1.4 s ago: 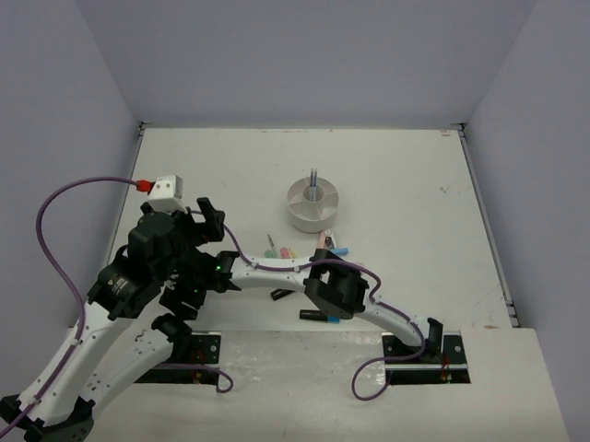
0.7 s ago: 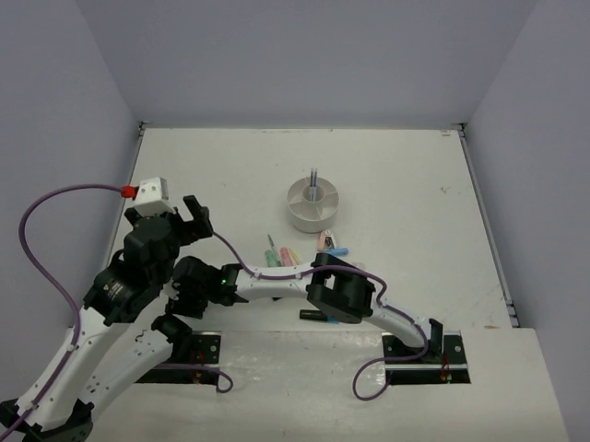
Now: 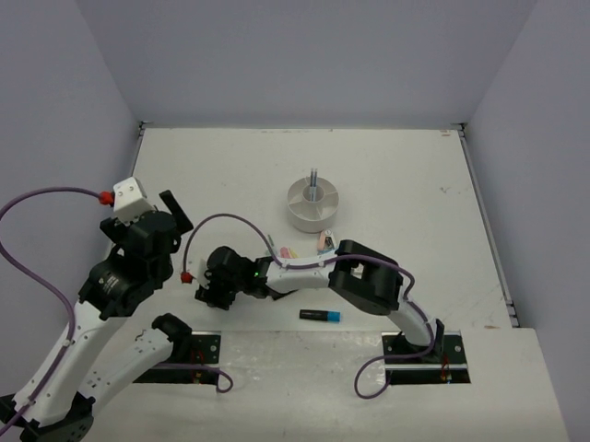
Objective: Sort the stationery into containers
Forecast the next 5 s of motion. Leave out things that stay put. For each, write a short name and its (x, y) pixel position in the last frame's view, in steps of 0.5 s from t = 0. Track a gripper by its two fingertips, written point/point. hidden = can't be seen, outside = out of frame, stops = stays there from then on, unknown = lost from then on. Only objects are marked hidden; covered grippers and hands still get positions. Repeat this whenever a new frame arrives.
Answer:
robot's left gripper: (137, 225)/(174, 207) (92, 213)/(126, 187) (121, 200)/(159, 180) (136, 201)/(176, 188) (136, 200)/(175, 187) (140, 195)/(180, 182) (130, 194)/(168, 180) (143, 190)/(182, 177) (143, 189)/(181, 177) (141, 190)/(181, 178) (151, 207)/(190, 198)
robot's right gripper: (210, 304)/(212, 290) (170, 311)/(170, 302) (176, 320)/(176, 320) (179, 320)/(180, 319) (191, 322)/(192, 321) (194, 320)/(195, 319) (178, 318)/(180, 314) (164, 334)/(166, 330) (190, 332)/(191, 329) (217, 319)/(219, 316) (231, 307)/(234, 301)

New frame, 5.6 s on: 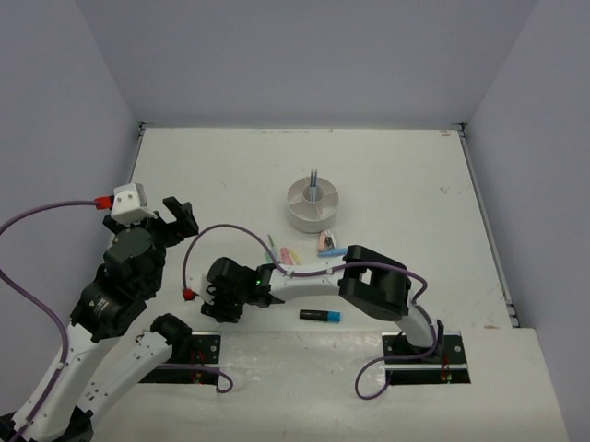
clear pen cap: (218, 326) (218, 326) hidden hidden hidden hidden hidden hidden hidden (322, 217) hidden
robot's left gripper: (150, 213)/(188, 203) (151, 216)/(188, 205) (150, 217)/(187, 206) (148, 217)/(185, 206) (148, 218)/(185, 206) (149, 219)/(186, 208) (149, 219)/(185, 208) (147, 219)/(184, 208) (157, 216)/(193, 204) (253, 235)/(282, 231) (275, 249)/(284, 246)
robot's right gripper: (219, 319)/(220, 309) (220, 322)/(220, 312) (219, 328)/(218, 319) (215, 328)/(215, 320) (215, 324)/(215, 321) (217, 321)/(217, 315) (219, 318)/(219, 314) (225, 314)/(225, 313) (276, 244)/(277, 244) (342, 215)/(343, 215) (353, 221)/(354, 221)

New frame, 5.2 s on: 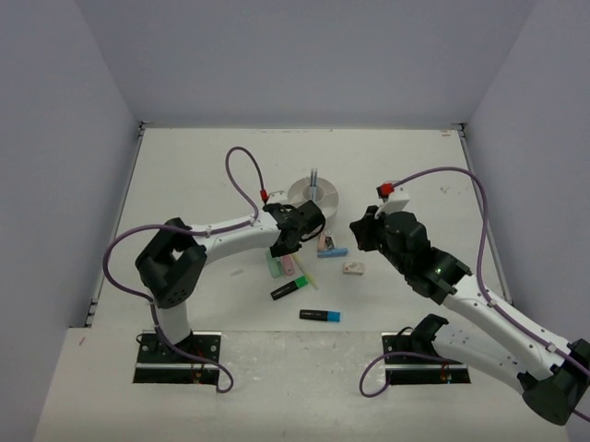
thin green pen: (276, 254) (276, 254) (276, 257) (272, 252) (290, 248) (307, 245) (312, 245) stops
clear pen cap: hidden hidden hidden hidden hidden (314, 205) (326, 200) (327, 205) (325, 206) (323, 209) (321, 209)
robot's left gripper: (277, 250)/(283, 248) (276, 249)/(279, 248) (270, 258)/(274, 257) (270, 253)/(270, 253) (291, 235)/(291, 235) (308, 247)/(308, 247) (311, 248)/(311, 248) (310, 247)/(310, 247) (312, 246)/(312, 246) (312, 246)/(312, 246) (312, 241)/(312, 241)
robot's right gripper: (353, 223)/(354, 223) (349, 226)/(349, 226) (346, 227)/(346, 227) (342, 224)/(343, 224) (321, 210)/(322, 210) (315, 202)/(315, 202) (332, 198)/(332, 197) (330, 202)/(330, 201) (327, 204)/(327, 203) (325, 206)/(325, 205) (322, 207)/(322, 207)

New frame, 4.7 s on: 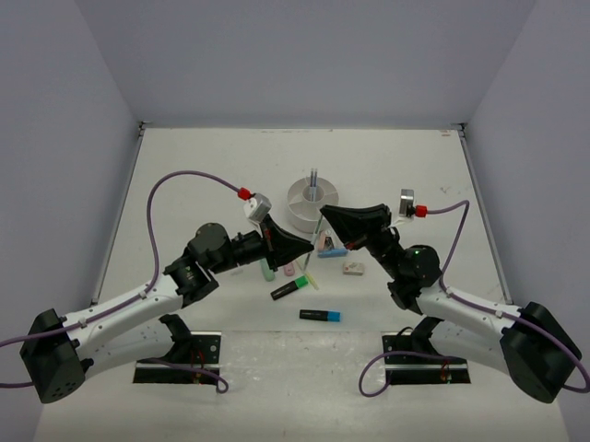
thin green pen: (313, 242) (312, 239) (313, 230) (313, 229) (314, 230) (313, 237) (312, 243) (309, 243) (300, 234) (300, 235) (311, 210)
clear pen cap: (322, 210) (320, 209) (315, 206) (315, 204) (317, 205) (317, 215) (318, 224) (318, 225) (310, 216) (309, 219) (318, 196)
robot's left gripper: (313, 245)/(313, 245) (311, 240)/(311, 240) (313, 233)/(313, 233) (316, 228)/(319, 234) (322, 236)/(323, 236) (321, 243)/(322, 244) (321, 244)/(321, 244) (315, 241)/(315, 241) (307, 231)/(307, 232) (304, 233)/(305, 236) (270, 194)/(296, 206)
robot's right gripper: (323, 206)/(324, 206) (320, 207)/(320, 207) (313, 215)/(314, 212) (312, 218)/(313, 218) (315, 221)/(317, 215) (313, 211)/(318, 202) (313, 212)/(314, 211) (311, 215)/(312, 214) (303, 206)/(303, 205) (306, 210)/(306, 209) (315, 189)/(316, 188)

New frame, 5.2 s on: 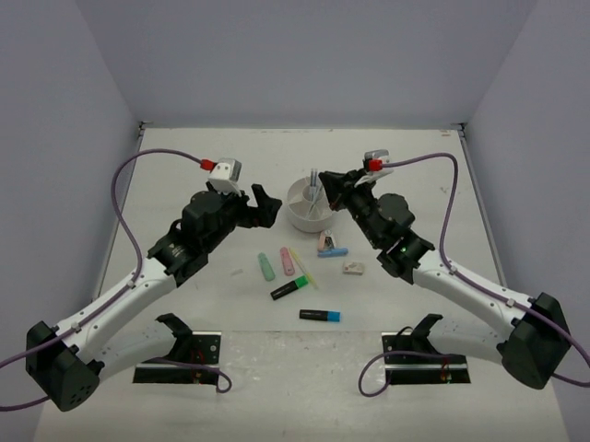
thin green pen: (315, 200) (322, 182) (320, 188) stops
thin yellow pen: (303, 268) (303, 268) (303, 268) (303, 268) (303, 268) (304, 266) (310, 254) (318, 237) (315, 242) stops
clear pen cap: (322, 186) (326, 168) hidden hidden (326, 178) (326, 178) (326, 178) hidden (326, 178) stops
robot's left gripper: (250, 197)/(280, 201) (223, 212)/(256, 212) (223, 224)/(256, 225) (205, 226)/(240, 228) (203, 232)/(238, 234) (204, 232)/(239, 234) (205, 237)/(239, 236) (212, 279)/(232, 256) (230, 279)/(239, 260) (233, 280)/(240, 263) (234, 277)/(238, 268)
robot's right gripper: (323, 172)/(324, 172) (328, 152)/(330, 151) (310, 166)/(331, 162) (302, 227)/(315, 222) (304, 269)/(312, 264) (300, 269)/(306, 265) (309, 256)/(310, 255) (315, 229)/(316, 228) (313, 237)/(313, 237) stops

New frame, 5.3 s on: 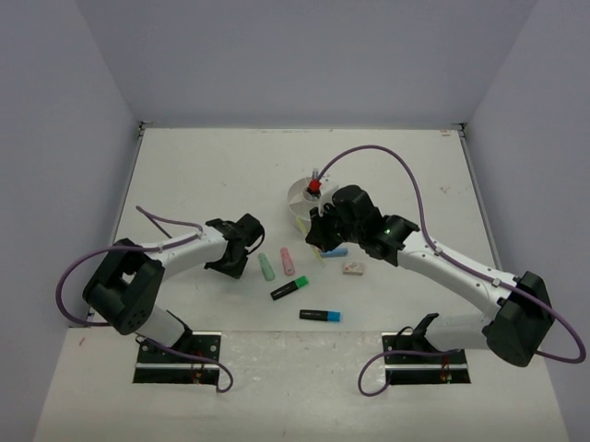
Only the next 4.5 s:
thin yellow pen: (311, 241) (295, 262) (281, 261) (274, 249) (276, 249) (278, 247) (277, 238) (276, 229) stops
robot's left gripper: (237, 272)/(237, 272) (244, 240)/(244, 240) (271, 209)/(271, 209) (270, 213)/(270, 213) (270, 214)/(270, 214) (273, 218)/(273, 218) (273, 213)/(273, 213) (273, 207)/(273, 207) (277, 212)/(279, 214) (278, 220)/(278, 221)
robot's right gripper: (308, 238)/(309, 238) (293, 250)/(294, 250) (272, 259)/(273, 258) (273, 247)/(274, 247) (275, 246)/(275, 246) (276, 244)/(277, 243) (276, 235)/(276, 234) (277, 224)/(278, 223) (276, 221)/(276, 221) (271, 231)/(273, 226)

